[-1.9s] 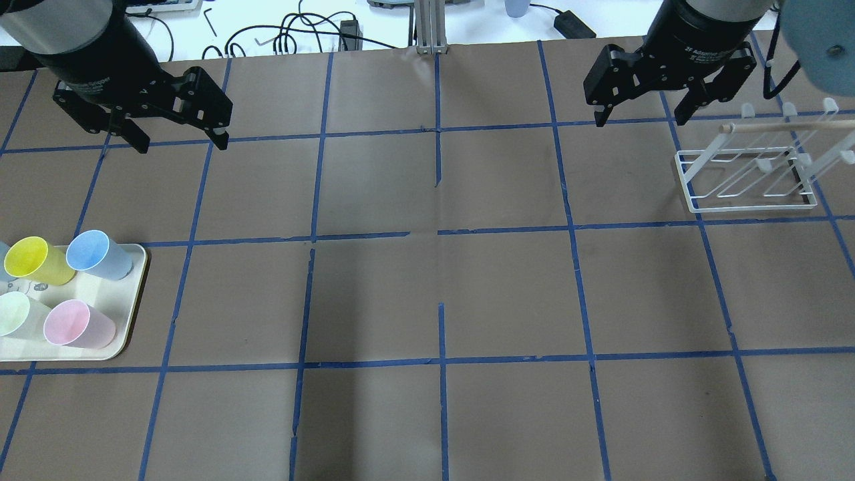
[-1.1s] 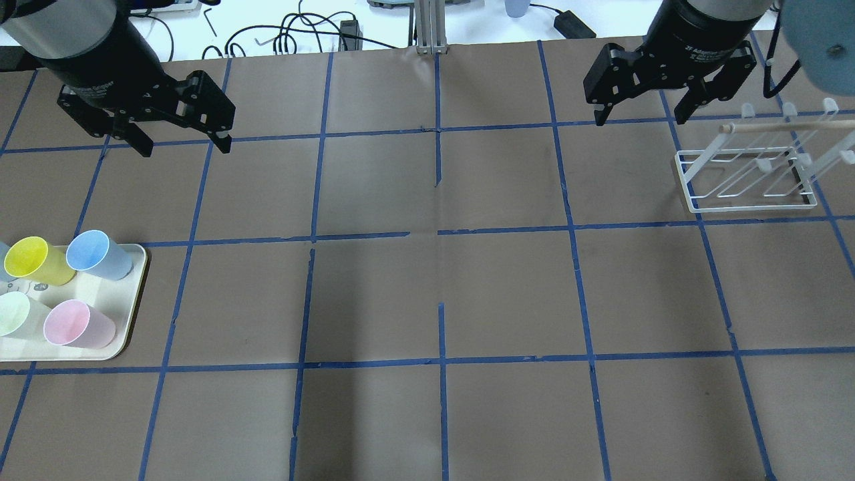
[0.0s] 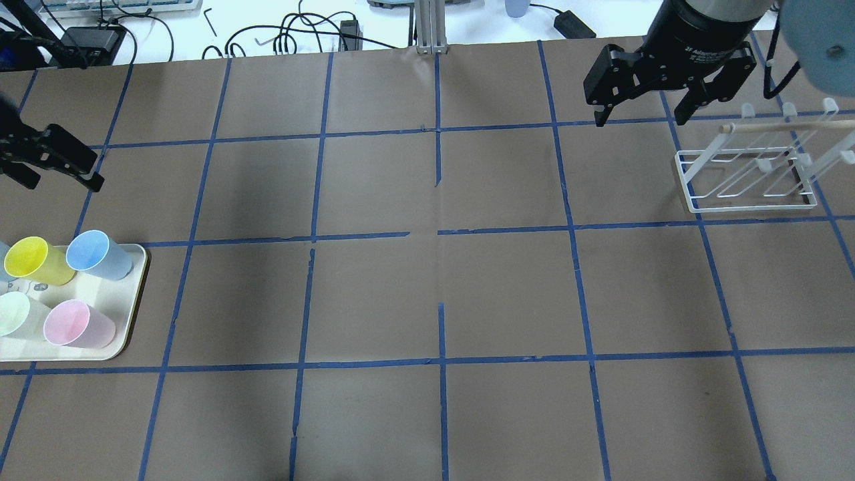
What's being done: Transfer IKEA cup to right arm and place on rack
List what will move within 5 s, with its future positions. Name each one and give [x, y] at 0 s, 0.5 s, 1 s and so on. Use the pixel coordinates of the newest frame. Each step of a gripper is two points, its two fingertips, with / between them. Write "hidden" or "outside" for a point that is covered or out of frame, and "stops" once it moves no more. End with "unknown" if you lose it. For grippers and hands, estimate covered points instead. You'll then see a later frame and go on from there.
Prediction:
light blue cup: [99, 255] [99, 255] [99, 255] [99, 255] [99, 255] [99, 255] [99, 255] [99, 255] [95, 254] [85, 248] [114, 222]
robot's left gripper: [40, 184]/[100, 186] outside/[41, 213] [15, 225]/[59, 235] [24, 224]/[65, 234] [40, 223]/[79, 233] [48, 229]/[85, 239] [59, 237]/[94, 246] [64, 246]/[89, 253] [75, 251]/[85, 254] [71, 245]/[72, 246] [98, 221]/[99, 221]

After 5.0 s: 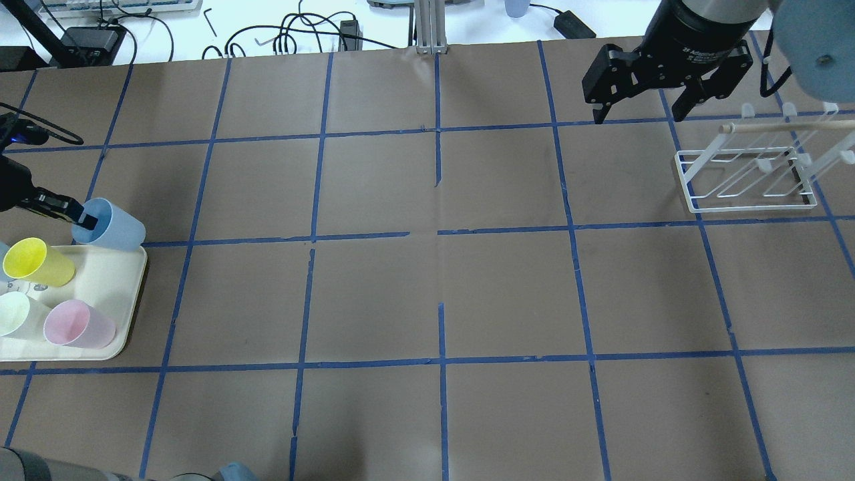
light blue cup: [108, 224] [216, 175] [314, 144] [396, 135] [459, 135] [496, 143] [515, 142] [515, 127] stops
robot's left gripper: [94, 223]/[95, 223] [198, 178]/[200, 178] [306, 156]/[306, 155] [388, 142]/[388, 141] [452, 156]/[452, 154] [484, 164]/[484, 162] [502, 164]/[502, 163] [503, 147]/[503, 146] stops
robot's right gripper: [600, 117]/[672, 115] [606, 114]/[679, 113] [627, 116]/[700, 118] [688, 118]/[752, 135] [728, 108]/[761, 156] [683, 62]/[697, 129] [622, 49]/[636, 116] [594, 64]/[602, 136] [556, 74]/[565, 150] [528, 77]/[539, 153] [520, 85]/[531, 152]

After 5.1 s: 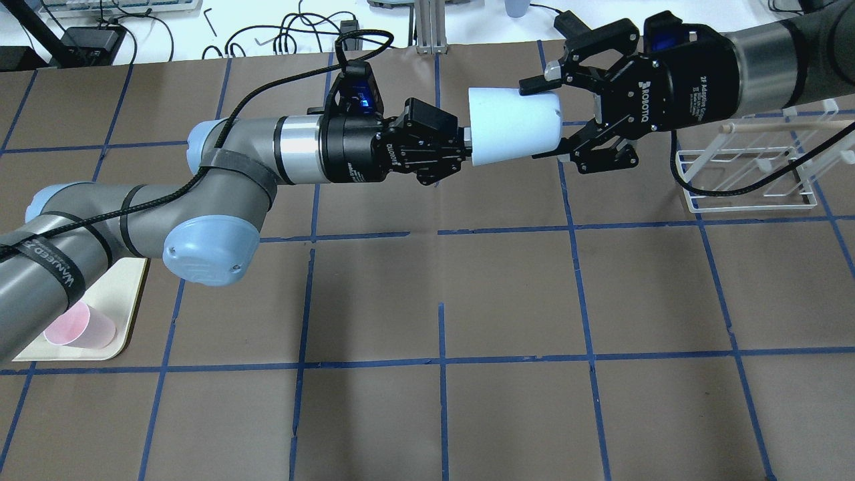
light blue cup: [514, 124] [514, 120] [519, 109] [570, 115] [633, 127] [694, 132] [755, 122] [781, 127] [778, 138] [783, 139] [785, 146]
robot's left gripper: [504, 144]/[504, 143] [499, 155]/[500, 126] [478, 162]/[483, 123] [440, 145]/[443, 96] [375, 147]/[385, 100] [296, 168]/[330, 135] [237, 155]/[292, 138] [185, 136]/[256, 135] [186, 141]/[256, 137] [186, 146]/[253, 143] [179, 134]/[248, 126]
robot's right gripper: [518, 91]/[527, 148] [519, 87]/[528, 144] [524, 78]/[533, 135] [544, 81]/[563, 131] [610, 128]/[646, 149] [699, 113]/[741, 120] [756, 102]/[802, 100] [772, 113]/[818, 111] [767, 128]/[812, 125] [770, 131]/[816, 128] [773, 138]/[819, 135]

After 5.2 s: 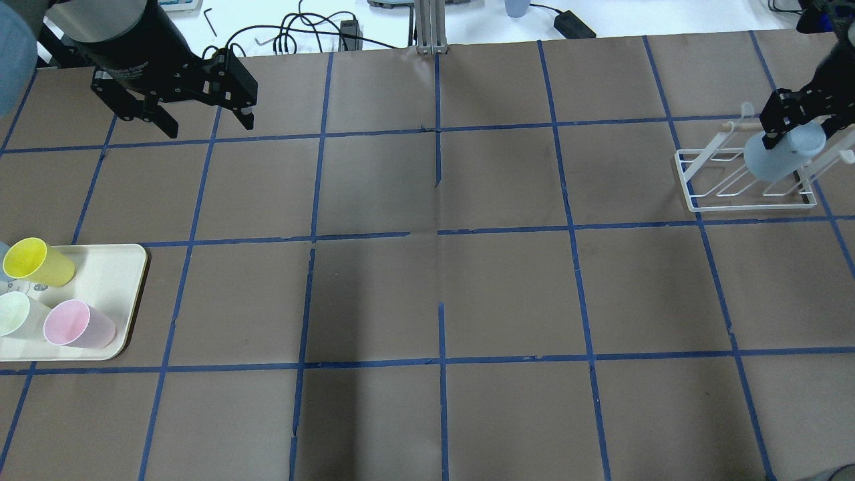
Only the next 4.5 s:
light blue cup: [783, 152] [772, 163] [760, 170] [757, 174] [754, 179] stops
robot's right gripper: [772, 143]/[816, 140] [762, 153]/[804, 151] [749, 160]/[790, 158] [742, 153]/[799, 151] [758, 128]/[823, 124] [782, 124]/outside [733, 127]/[812, 121] [608, 92]/[681, 84] [564, 95]/[636, 90] [573, 108]/[646, 104]

